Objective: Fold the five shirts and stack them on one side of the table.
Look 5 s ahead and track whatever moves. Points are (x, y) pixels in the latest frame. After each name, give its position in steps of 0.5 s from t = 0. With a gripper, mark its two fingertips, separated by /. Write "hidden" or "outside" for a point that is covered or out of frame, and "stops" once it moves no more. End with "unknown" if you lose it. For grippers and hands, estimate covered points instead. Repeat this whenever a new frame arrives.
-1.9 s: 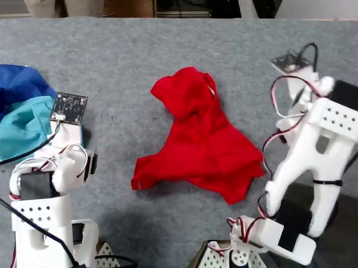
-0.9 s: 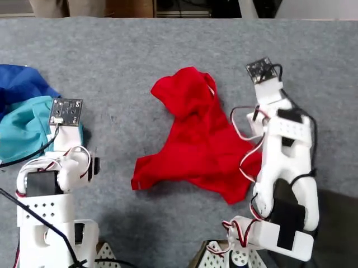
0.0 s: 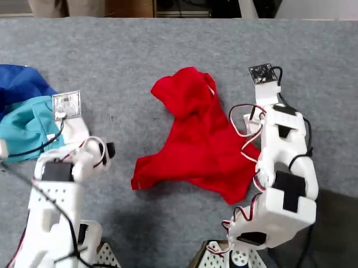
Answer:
red shirt: (201, 141) (201, 141) (201, 141) (201, 141) (201, 141) (201, 141) (197, 140) (177, 134) (157, 130) (161, 132) (169, 136)
left gripper: (97, 154)/(84, 157) (147, 171)/(131, 169) (151, 174)/(138, 171) (135, 158)/(123, 158) (129, 157)/(117, 157) (147, 181)/(137, 180) (138, 168)/(134, 169) (112, 134)/(109, 135) (93, 123)/(90, 125) (89, 130)/(86, 131) (87, 135)/(83, 137)
right gripper: (261, 135)/(257, 136) (260, 126)/(257, 127) (260, 125)/(257, 126) (260, 125)/(257, 125) (260, 125)/(257, 125) (260, 125)/(257, 125) (264, 123)/(259, 124) (263, 108)/(254, 110) (226, 89)/(213, 94) (222, 96)/(214, 100) (237, 109)/(234, 110)

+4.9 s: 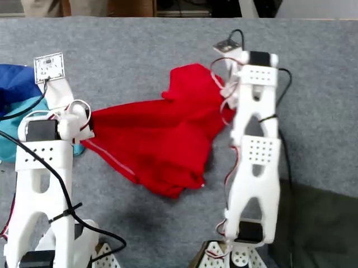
red shirt: (166, 133) (180, 147) (194, 155) stops
left gripper: (85, 133)/(82, 135) (93, 142)/(89, 143) (110, 160)/(106, 160) (109, 167)/(106, 167) (109, 171)/(106, 171) (110, 175)/(106, 175) stops
right gripper: (233, 103)/(229, 105) (256, 131)/(253, 132) (258, 176)/(255, 177) (260, 146)/(249, 151) (243, 130)/(231, 135) (222, 117)/(210, 122) (216, 115)/(207, 119) (217, 113)/(210, 118) (224, 109)/(214, 114) (225, 108)/(218, 112) (224, 109)/(220, 111)

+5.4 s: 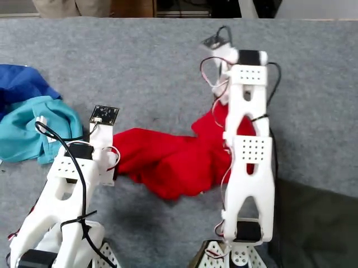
red shirt: (194, 153) (210, 140) (211, 137) (212, 135) (213, 135) (212, 135) (209, 132) (200, 126) (194, 119) stops
left gripper: (110, 175)/(106, 175) (123, 143)/(103, 150) (135, 132)/(117, 141) (142, 119)/(129, 127) (152, 116)/(142, 121) (164, 122)/(156, 125) (157, 112)/(154, 114) (138, 88)/(135, 90) (131, 61)/(127, 64) (127, 50)/(119, 57) (135, 61)/(125, 71)
right gripper: (228, 103)/(224, 104) (277, 78)/(274, 79) (278, 77)/(274, 78) stops

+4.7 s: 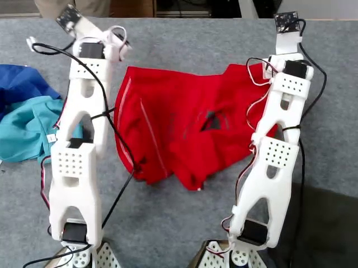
red shirt: (194, 120) (194, 120) (195, 120) (194, 120) (194, 120) (194, 121) (185, 116) (184, 80) (196, 82) (212, 121) (228, 161)
left gripper: (126, 49)/(116, 60) (142, 70)/(132, 79) (143, 74)/(134, 82) (140, 75)/(134, 81) (137, 77)/(133, 81) (135, 79)/(133, 82) (117, 66)/(114, 69) (87, 26)/(83, 28) (67, 33)/(61, 35) (53, 79)/(46, 82) (39, 126)/(30, 128)
right gripper: (275, 76)/(272, 76) (275, 76)/(272, 76) (275, 76)/(272, 76) (275, 76)/(272, 76) (275, 76)/(272, 76) (275, 76)/(272, 76) (267, 70)/(264, 70) (286, 27)/(281, 28) (314, 38)/(308, 40) (334, 99)/(329, 102) (353, 161)/(349, 164)

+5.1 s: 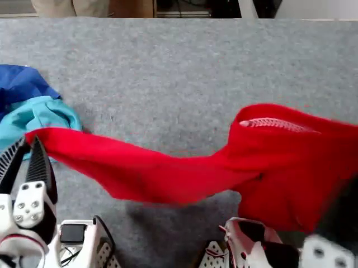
red shirt: (232, 169) (201, 128) (175, 101) (173, 103) (174, 118) (177, 134) (175, 139) stops
left gripper: (36, 136)/(27, 137) (53, 92)/(46, 94) (66, 42)/(61, 43) (77, 41)/(73, 42) (83, 68)/(79, 69) (94, 117)/(90, 117) (93, 141)/(89, 141) (96, 150)/(88, 151) (101, 156)/(88, 159) (107, 163)/(88, 166) (101, 132)/(86, 138)
right gripper: (357, 173)/(354, 176) (325, 28)/(320, 29) (269, 4)/(264, 6) (254, 17)/(249, 20) (244, 42)/(240, 45) (242, 76)/(238, 79) (242, 137)/(238, 140) (242, 158)/(237, 162) (243, 167)/(235, 172) (243, 177)/(234, 183) (246, 146)/(235, 154)

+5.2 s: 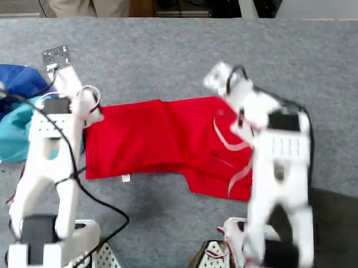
left gripper: (98, 116)/(84, 124) (104, 119)/(91, 127) (96, 117)/(87, 121) (105, 103)/(95, 105) (99, 117)/(88, 119) (96, 161)/(85, 164) (88, 178)/(79, 181) stops
right gripper: (247, 130)/(235, 138) (236, 103)/(225, 109) (240, 99)/(231, 105) (248, 89)/(238, 95) (229, 118)/(218, 125) (221, 141)/(211, 149) (214, 154)/(204, 161) (215, 172)/(205, 180) (218, 175)/(208, 183) (220, 174)/(211, 181) (222, 173)/(213, 180)

